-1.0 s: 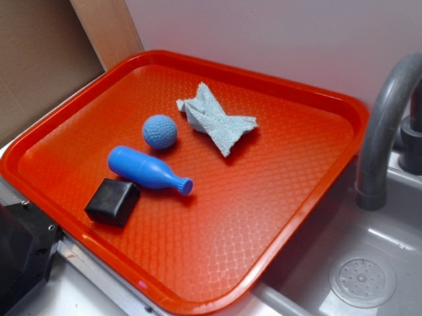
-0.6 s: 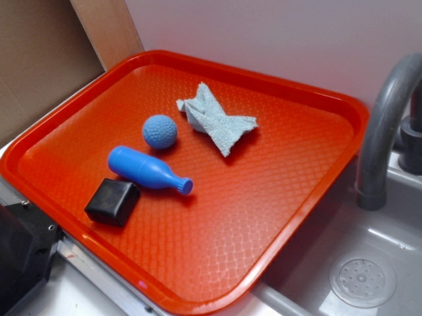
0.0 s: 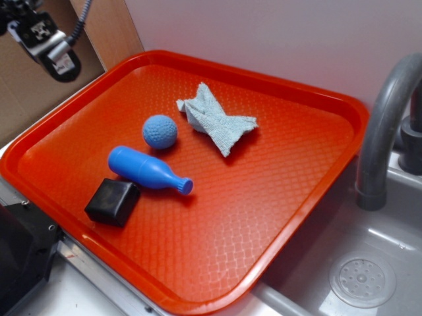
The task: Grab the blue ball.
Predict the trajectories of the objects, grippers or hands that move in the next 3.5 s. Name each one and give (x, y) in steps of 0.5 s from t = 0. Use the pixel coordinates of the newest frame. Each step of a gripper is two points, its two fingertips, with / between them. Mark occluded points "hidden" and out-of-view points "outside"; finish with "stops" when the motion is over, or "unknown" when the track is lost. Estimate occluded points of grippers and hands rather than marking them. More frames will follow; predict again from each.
blue dimpled ball: (160, 132) (160, 132) (160, 132) (160, 132) (164, 135) (167, 133) (144, 132) (76, 70)
black robot gripper: (36, 58)/(69, 78) (43, 61)/(75, 81) (81, 83)/(116, 103) (119, 104)/(156, 125) (149, 122)/(189, 144) (155, 125)/(186, 141) (134, 120)/(164, 136) (61, 57)/(92, 71)

